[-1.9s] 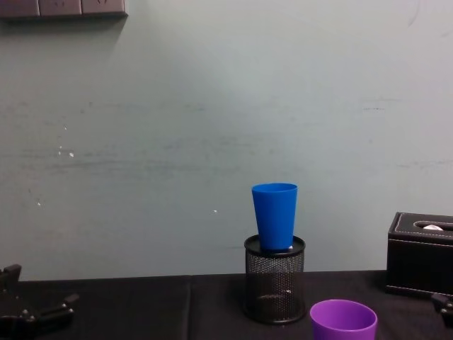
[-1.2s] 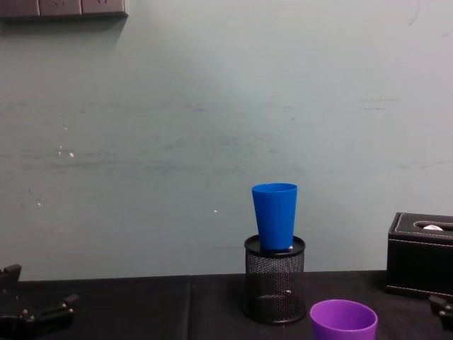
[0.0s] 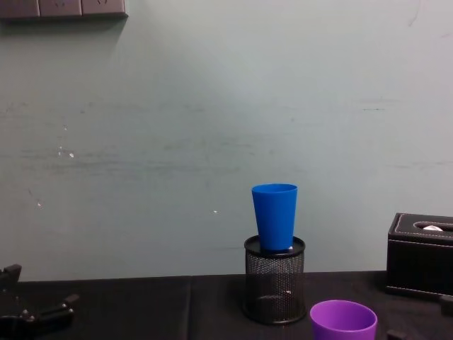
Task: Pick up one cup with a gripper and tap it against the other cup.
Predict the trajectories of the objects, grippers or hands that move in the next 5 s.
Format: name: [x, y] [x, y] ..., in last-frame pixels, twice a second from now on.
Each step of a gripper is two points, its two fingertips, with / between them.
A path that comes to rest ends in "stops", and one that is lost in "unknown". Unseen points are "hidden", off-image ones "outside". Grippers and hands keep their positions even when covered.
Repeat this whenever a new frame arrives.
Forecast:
purple plastic cup: [343, 330] [343, 330] [343, 330] [343, 330] [343, 330] [343, 330] [343, 330] [344, 330] [345, 330] [345, 326] [350, 312]
robot's right gripper: outside/[441, 306] outside/[417, 316] outside/[394, 320] outside/[379, 319] outside/[368, 313] outside/[360, 313] outside/[356, 313] [313, 338]/[350, 315] [314, 337]/[350, 316] [316, 332]/[351, 311] [317, 314]/[352, 294]

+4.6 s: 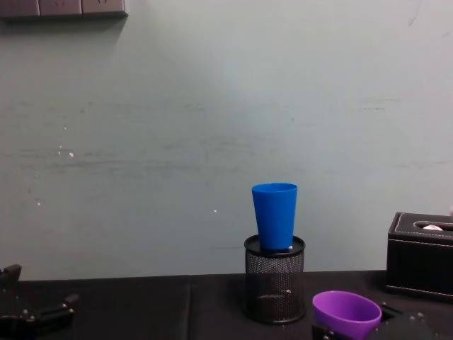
purple plastic cup: [345, 325] [351, 309] [357, 292] [362, 276] [363, 270] [364, 265] [363, 259] [356, 250] [348, 240] [336, 226] [325, 217]
robot's right gripper: [315, 330]/[351, 308] [317, 311]/[353, 291] [325, 286]/[361, 267] [333, 254]/[370, 237] [335, 248]/[372, 232] [335, 249]/[371, 233] [335, 249]/[371, 233] [327, 236]/[363, 222] [321, 226]/[356, 214] [311, 211]/[345, 199] [300, 204]/[333, 193]

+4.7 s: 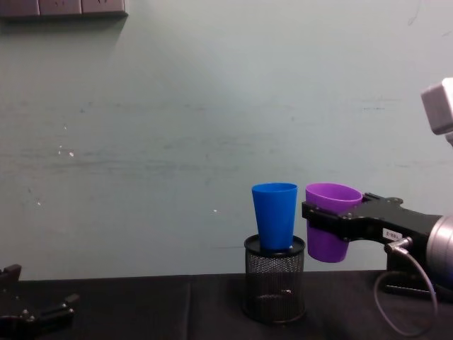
purple plastic cup: [331, 221] [321, 215] [315, 210] [309, 205] [306, 204] [310, 206] [314, 208] [324, 216] [333, 225] [337, 230] [337, 229]
robot's right gripper: [306, 209]/[339, 197] [296, 203]/[329, 191] [289, 197]/[321, 185] [284, 194]/[315, 182] [281, 190]/[312, 178] [283, 189]/[314, 178] [290, 197]/[321, 185] [296, 201]/[328, 189] [310, 215]/[343, 203] stops

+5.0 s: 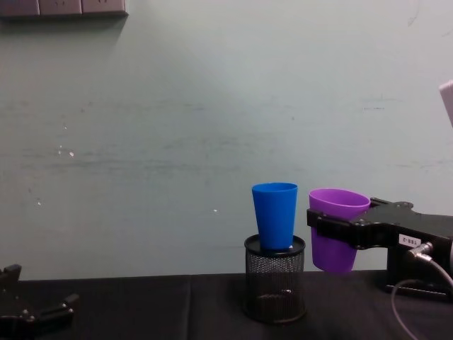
purple plastic cup: [337, 229] [343, 241] [348, 285] [349, 306] [351, 325] [353, 328] stops
robot's right gripper: [311, 217]/[343, 204] [316, 228]/[348, 214] [319, 270]/[351, 253] [320, 310]/[353, 291] [322, 330]/[355, 310] [324, 337]/[356, 315] [322, 337]/[358, 314] [318, 339]/[363, 311] [318, 339]/[363, 311] [317, 322]/[361, 293] [315, 298]/[359, 271]

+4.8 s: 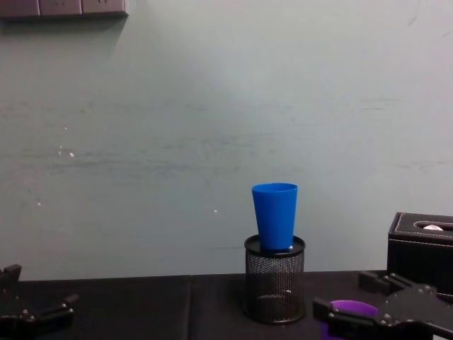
robot's right gripper: [315, 308]/[359, 280] [316, 290]/[360, 265] [316, 291]/[359, 265] [320, 287]/[365, 263] [358, 270]/[409, 254] [382, 270]/[436, 257] [386, 294]/[441, 281] [393, 306]/[449, 294] stops

